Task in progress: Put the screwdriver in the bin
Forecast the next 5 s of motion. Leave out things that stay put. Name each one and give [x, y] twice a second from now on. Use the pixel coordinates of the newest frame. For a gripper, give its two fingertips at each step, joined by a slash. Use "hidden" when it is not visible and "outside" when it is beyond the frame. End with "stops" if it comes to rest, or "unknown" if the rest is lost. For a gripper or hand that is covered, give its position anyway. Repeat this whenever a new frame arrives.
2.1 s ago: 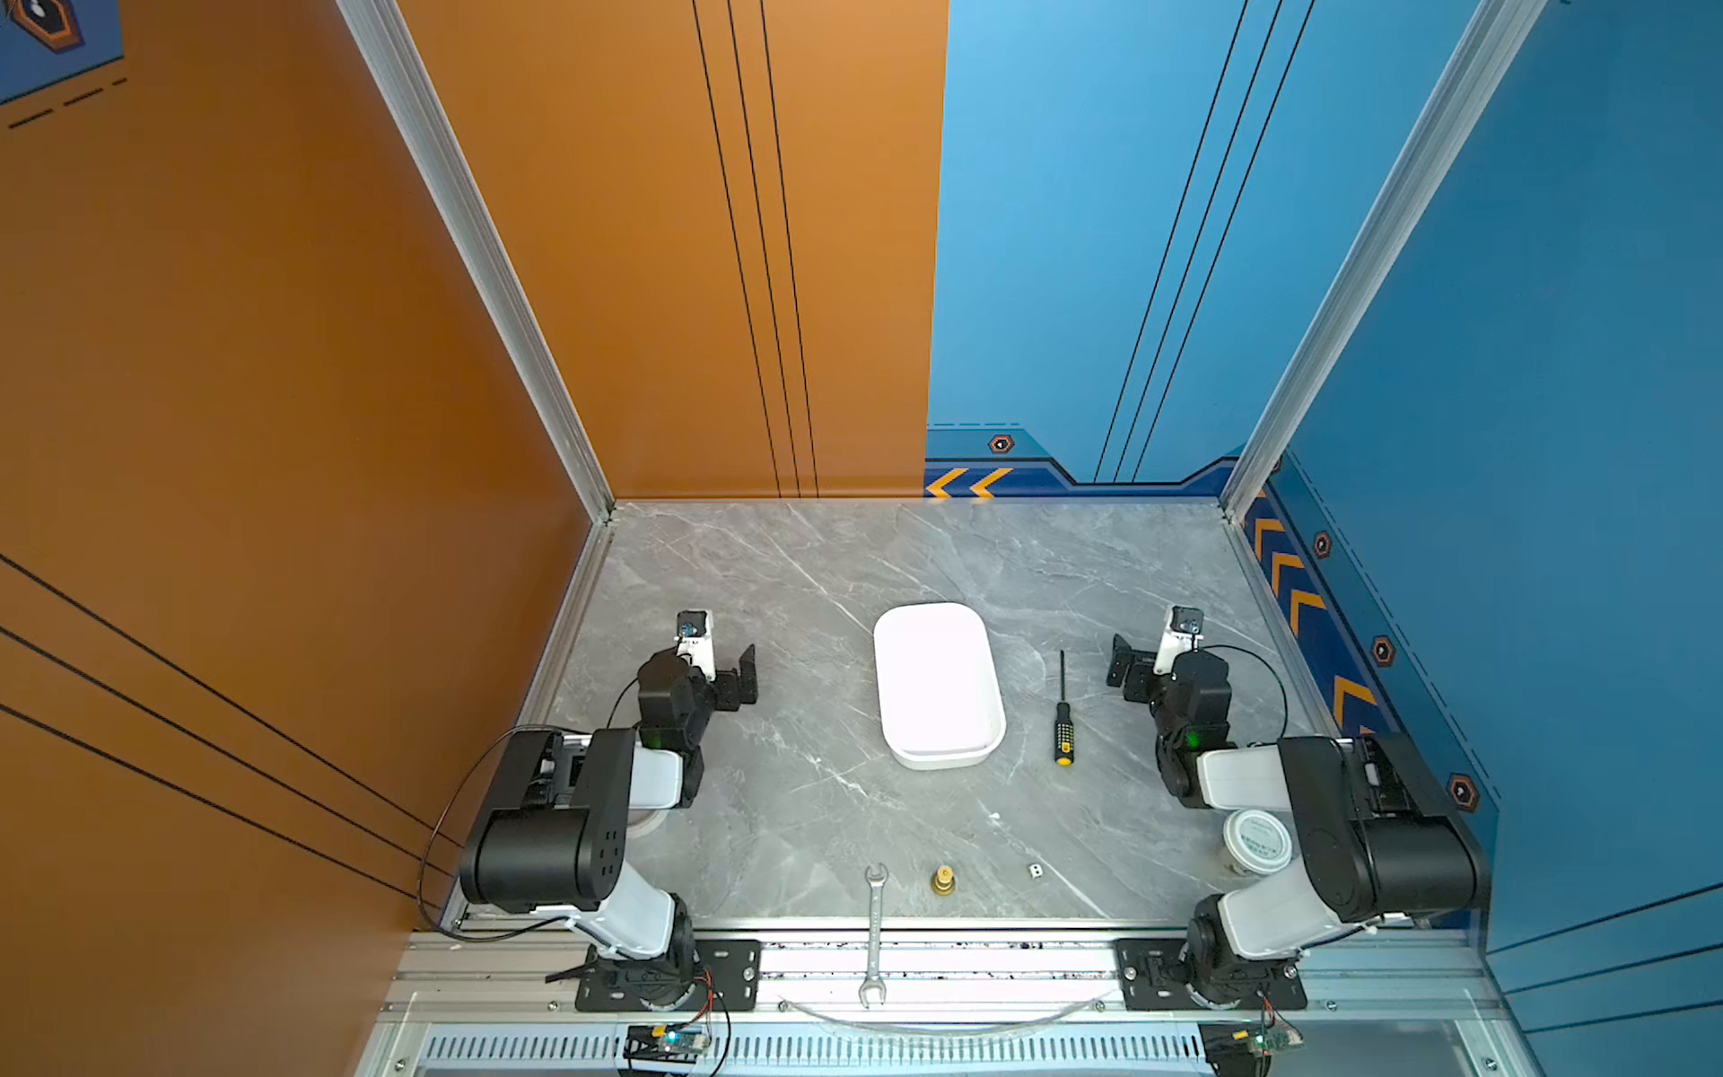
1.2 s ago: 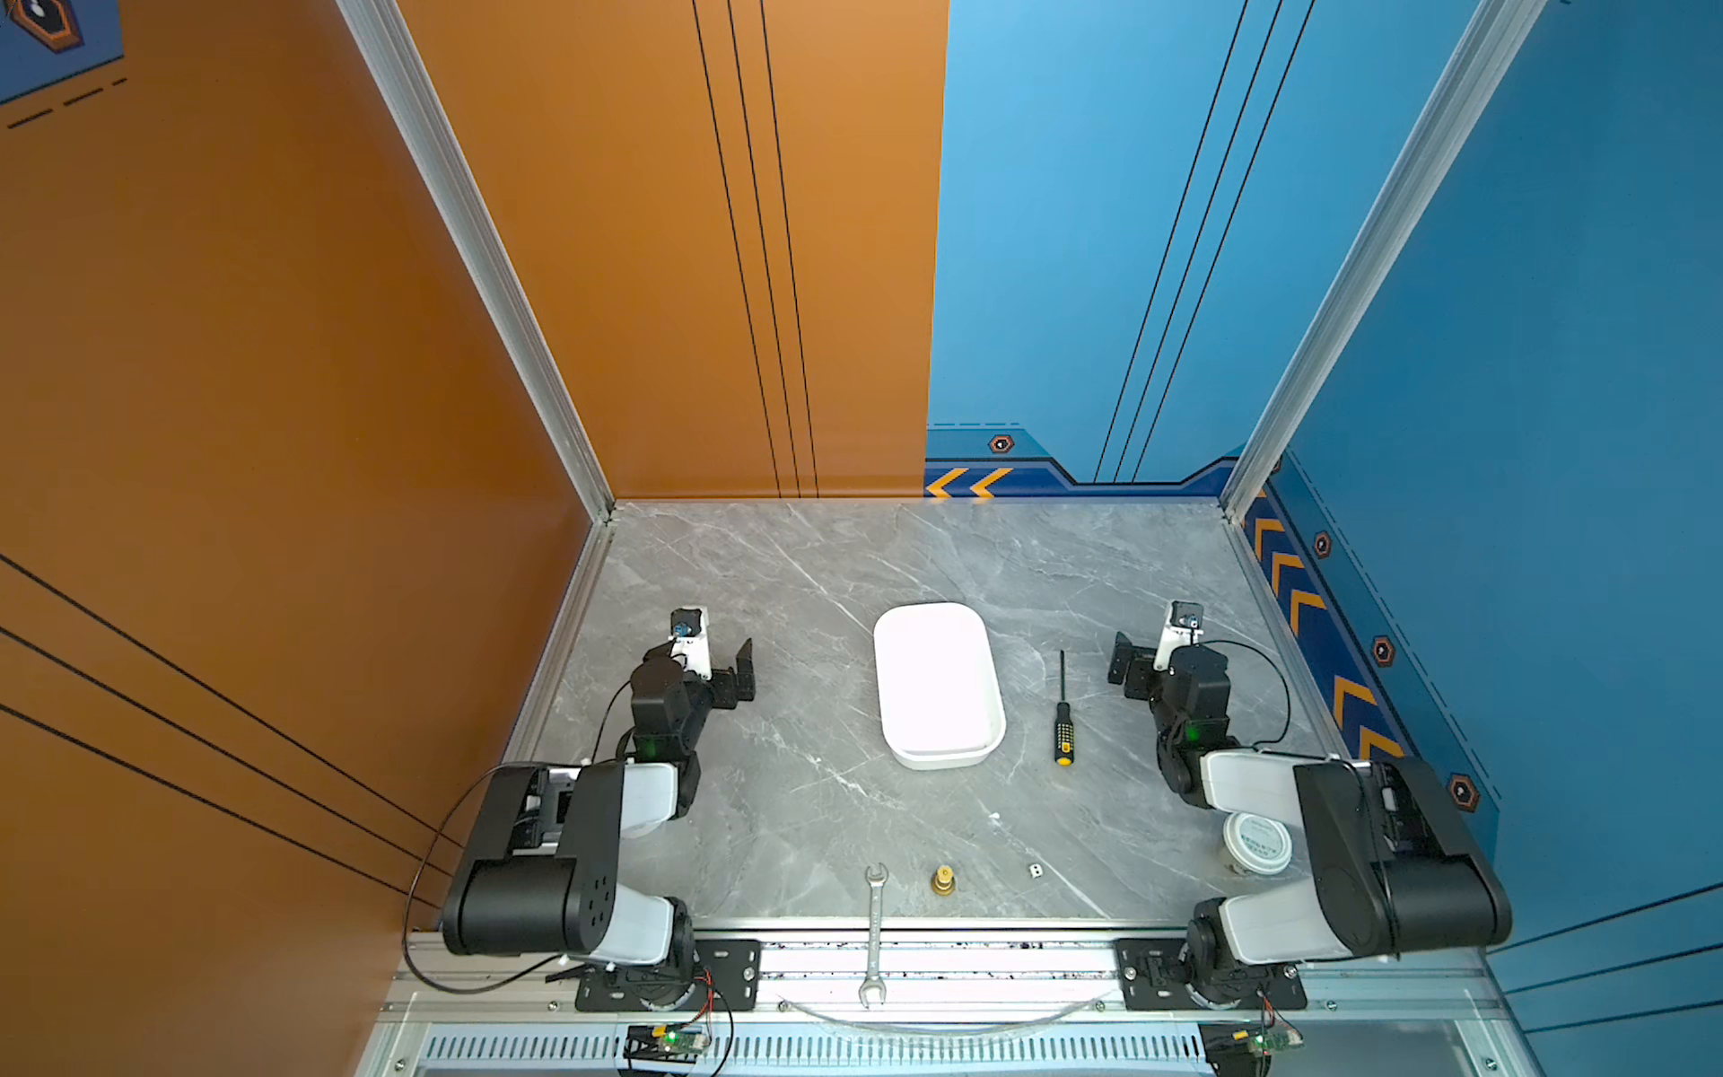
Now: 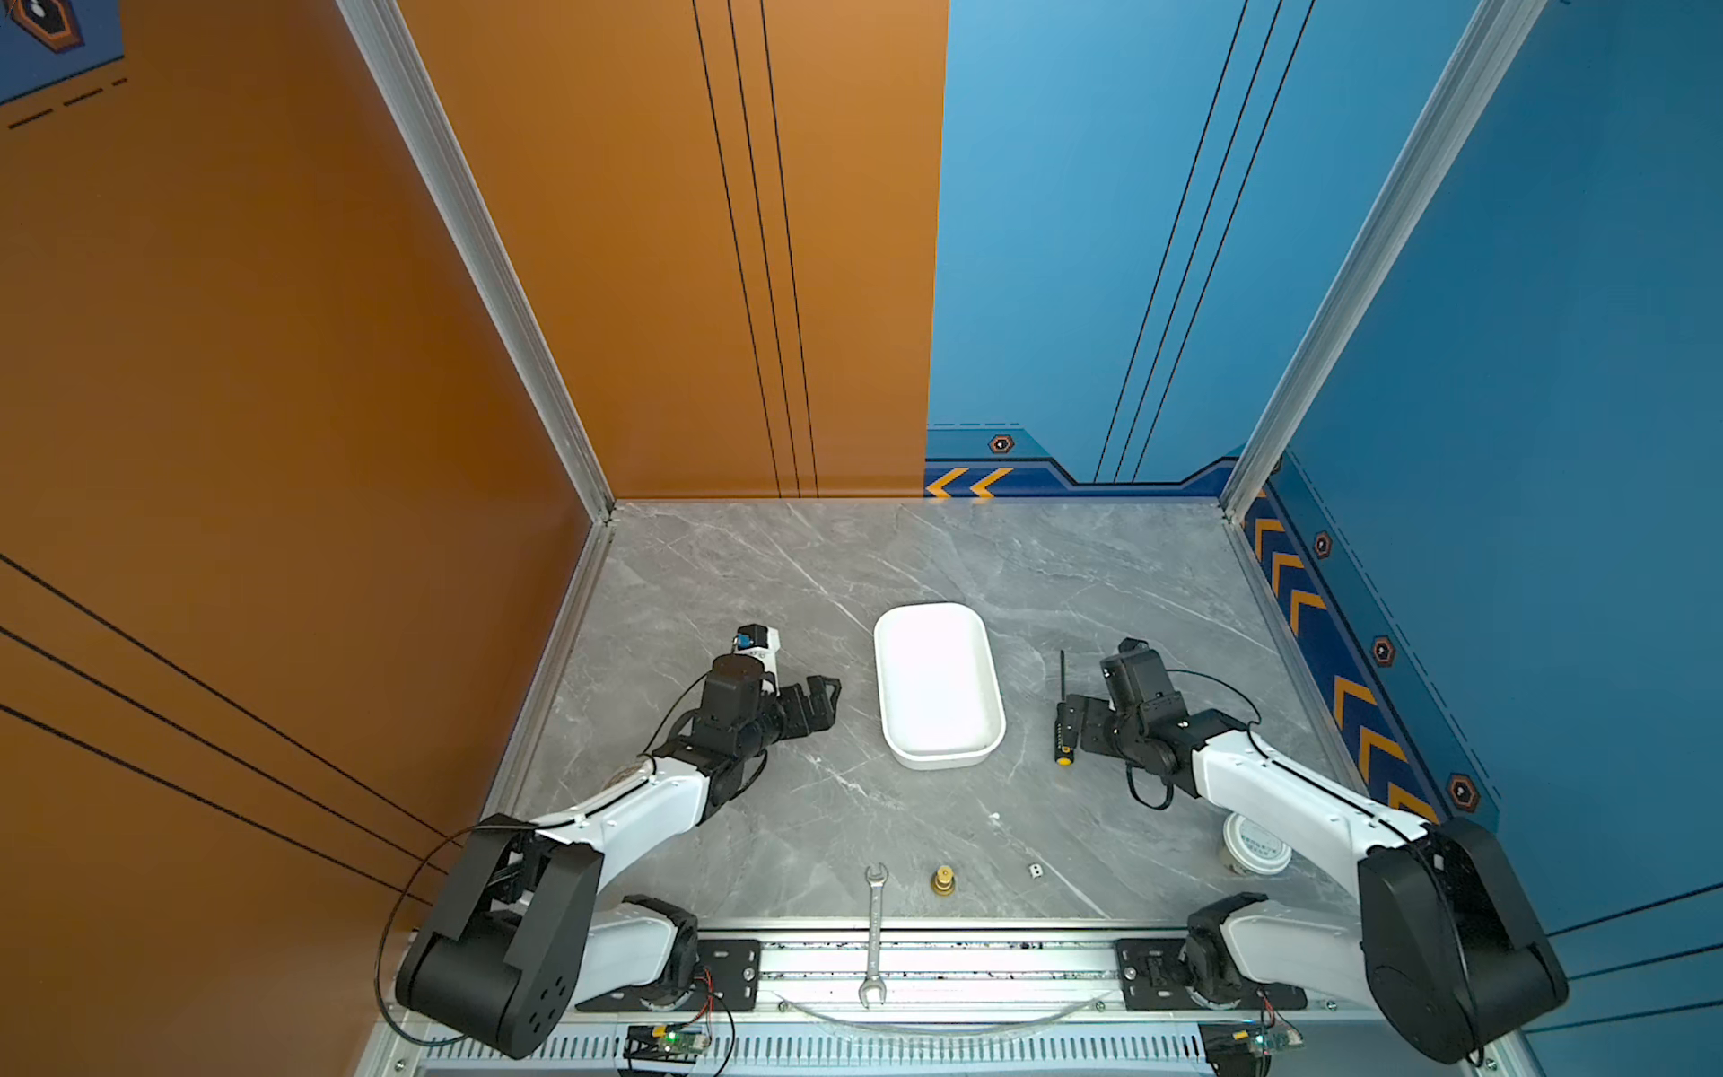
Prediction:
black and yellow screwdriver: [1063, 714] [1063, 714] [1063, 714] [1062, 714] [1060, 713] [1059, 699] [1046, 663] [990, 660] [944, 685] stops
left gripper: [835, 714]/[837, 681] [854, 726]/[858, 696] stops
right gripper: [1061, 735]/[1063, 700] [1039, 745]/[1040, 710] [1037, 747]/[1037, 711] [1043, 747]/[1045, 714] [1048, 745]/[1054, 720] [1052, 735]/[1059, 716] [1047, 709]/[1048, 688] [1000, 703]/[997, 685] [951, 719]/[956, 703] stops

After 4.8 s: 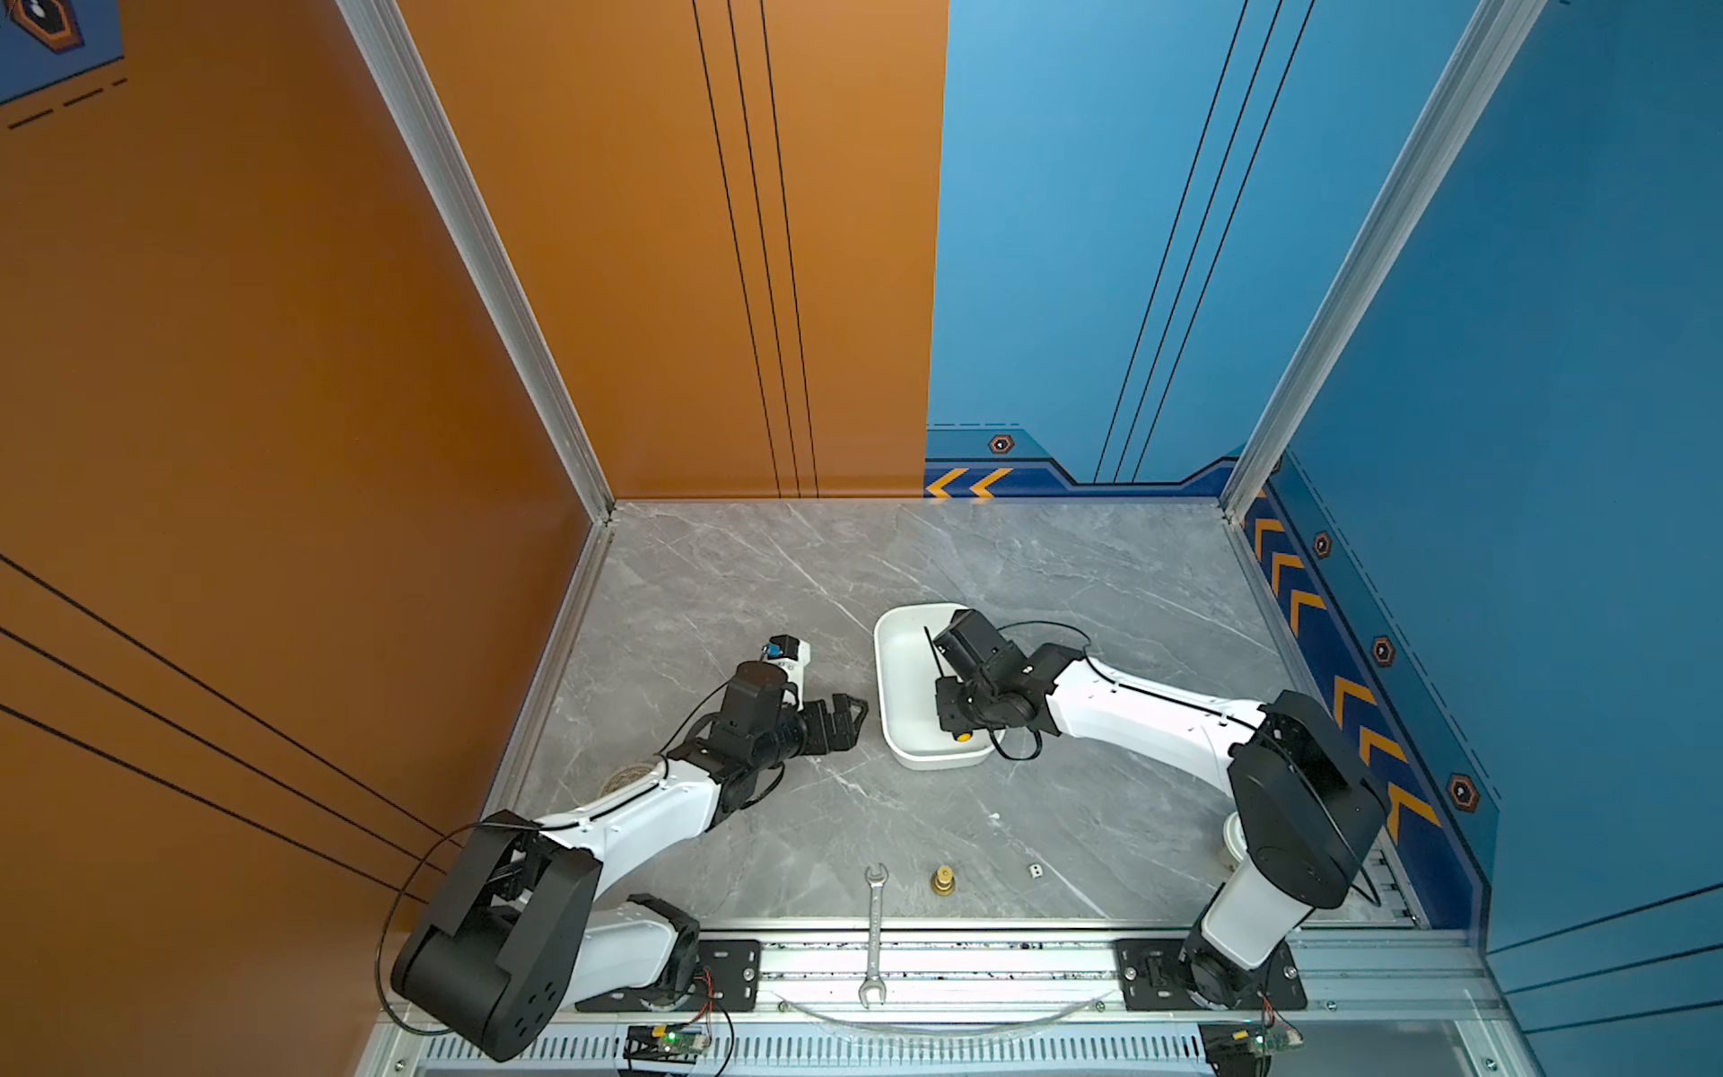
left gripper: [861, 732]/[870, 703] [861, 732]/[870, 703] [861, 732]/[868, 703] [861, 732]/[867, 703] [861, 732]/[867, 703] [857, 732]/[863, 703] [853, 735]/[859, 703] [853, 735]/[859, 703] [845, 722]/[851, 687] [792, 703]/[794, 665] [751, 697]/[751, 662]
right gripper: [948, 722]/[959, 711] [940, 722]/[953, 713] [936, 723]/[951, 717] [934, 726]/[950, 721] [934, 727]/[950, 722] [926, 727]/[955, 717] [931, 697]/[940, 668] [1043, 697]/[1045, 662] [1104, 700]/[1107, 665] [1131, 687]/[1136, 649] [1128, 676]/[1133, 641]

